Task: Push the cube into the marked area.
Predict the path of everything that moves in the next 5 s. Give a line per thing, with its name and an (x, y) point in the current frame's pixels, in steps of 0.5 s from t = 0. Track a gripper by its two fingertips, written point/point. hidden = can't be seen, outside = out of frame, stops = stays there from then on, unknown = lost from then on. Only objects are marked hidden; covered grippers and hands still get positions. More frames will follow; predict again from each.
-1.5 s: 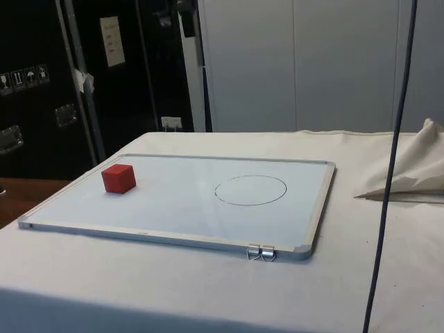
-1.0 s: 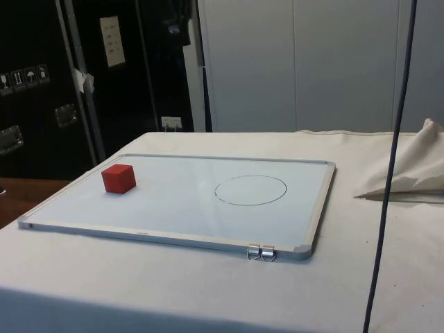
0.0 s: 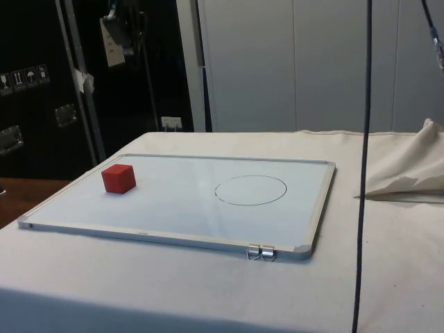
red cube: (119, 178) (119, 178) (119, 178) (119, 178) (119, 178) (119, 178) (119, 178) (119, 178) (124, 179) (130, 178) (136, 178)
robot gripper: (135, 70)/(136, 68) (113, 87)/(115, 85) (92, 104)/(94, 102) (76, 125)/(79, 123) (76, 151)/(78, 149) (86, 172)/(88, 170) (95, 188)/(97, 186) (98, 179)/(100, 176) (106, 182)/(108, 180) (116, 178)/(118, 176) (127, 171)/(129, 169)

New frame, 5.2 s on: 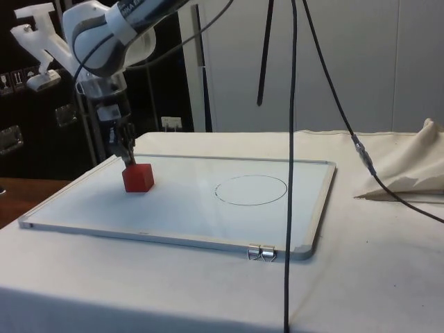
red cube: (138, 178) (138, 178) (140, 178) (143, 178) (145, 178) (155, 178) (165, 178) (177, 179) (190, 179) (206, 179) (221, 178)
robot gripper: (131, 168)/(133, 166) (136, 167)/(138, 165) (136, 172)/(138, 170) (133, 180)/(135, 178) (131, 187)/(133, 185) (141, 181)/(143, 179) (150, 175)/(152, 173) (161, 178)/(163, 176) (173, 184)/(175, 182) (190, 182)/(191, 180) (206, 178)/(207, 176)

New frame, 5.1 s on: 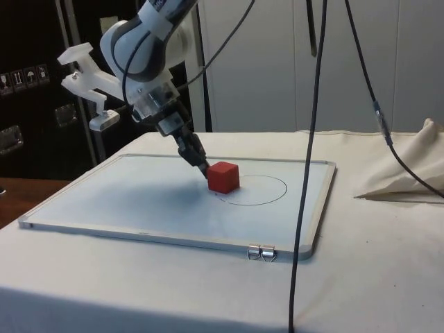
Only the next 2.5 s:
red cube: (223, 178) (237, 180) (243, 182) stops
robot gripper: (209, 177)/(210, 175) (224, 171)/(225, 169) (233, 170)/(234, 168) (221, 163)/(223, 161) (212, 154)/(214, 152) (208, 146)/(210, 144)

